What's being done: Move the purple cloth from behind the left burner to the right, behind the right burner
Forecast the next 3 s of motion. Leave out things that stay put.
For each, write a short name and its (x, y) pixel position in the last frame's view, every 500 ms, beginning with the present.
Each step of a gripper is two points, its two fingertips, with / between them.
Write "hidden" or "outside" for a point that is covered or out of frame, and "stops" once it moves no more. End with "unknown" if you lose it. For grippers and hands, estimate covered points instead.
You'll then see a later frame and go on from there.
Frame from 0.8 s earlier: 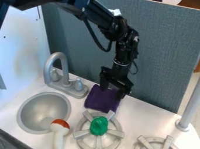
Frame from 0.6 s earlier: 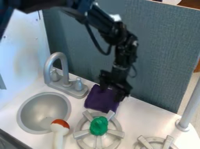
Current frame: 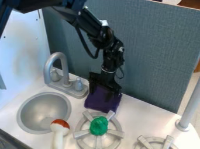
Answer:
purple cloth: (103, 99) (103, 99) (103, 99) (107, 99) (112, 97) (147, 117) (151, 123)
black robot gripper: (92, 94)/(107, 102) (85, 90)/(101, 95) (86, 93)/(103, 98) (91, 95)/(107, 98) (96, 94)/(112, 96) (130, 109)/(145, 115) (132, 116)/(149, 122)

